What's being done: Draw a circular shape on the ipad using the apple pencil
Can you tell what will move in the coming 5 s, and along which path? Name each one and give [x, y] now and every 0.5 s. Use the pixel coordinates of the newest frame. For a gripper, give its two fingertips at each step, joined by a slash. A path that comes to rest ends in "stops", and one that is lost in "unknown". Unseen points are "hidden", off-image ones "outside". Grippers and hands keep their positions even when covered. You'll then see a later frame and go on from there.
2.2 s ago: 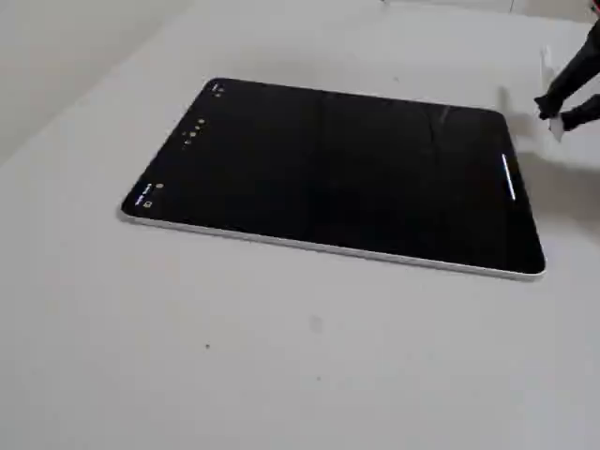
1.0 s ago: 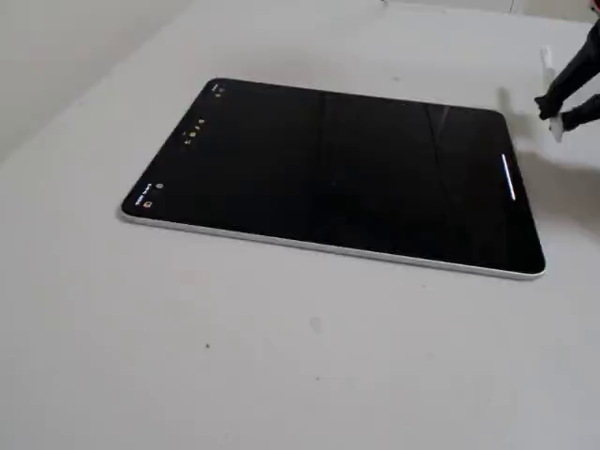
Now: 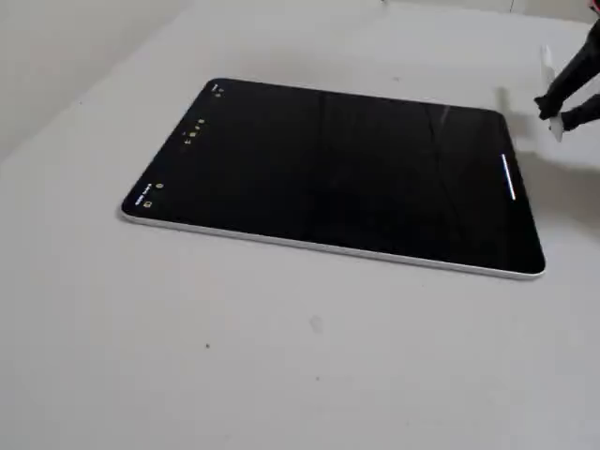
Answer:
white Apple Pencil: [551, 94] [504, 37] [437, 15] [342, 45] [318, 57] [312, 65] [315, 66] [320, 66] [325, 66] [319, 63] [313, 65]
black robot gripper: [542, 108]/[560, 123] [496, 43]/[505, 52] [431, 21]/[435, 26] [338, 60]/[340, 68] [316, 79]/[318, 87] [312, 92]/[314, 100] [316, 94]/[317, 103] [321, 94]/[323, 103] [326, 94]/[328, 102] [317, 92]/[320, 100] [311, 96]/[314, 104]

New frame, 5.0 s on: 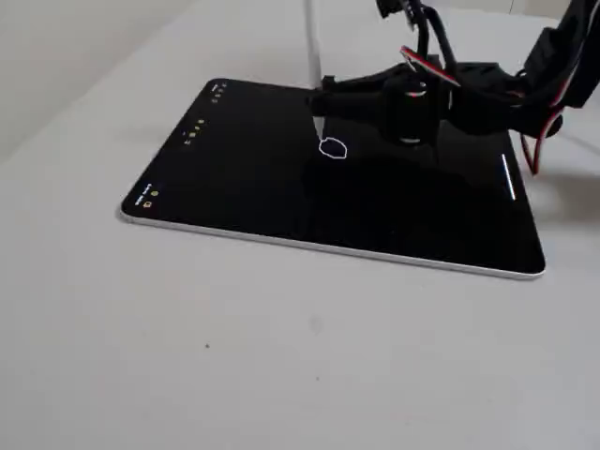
white Apple Pencil: [313, 65] hidden hidden hidden [521, 39] [517, 93] stops
black robot gripper: [311, 96]/[314, 104] outside outside outside [518, 37]/[528, 58] [514, 106]/[527, 123] stops

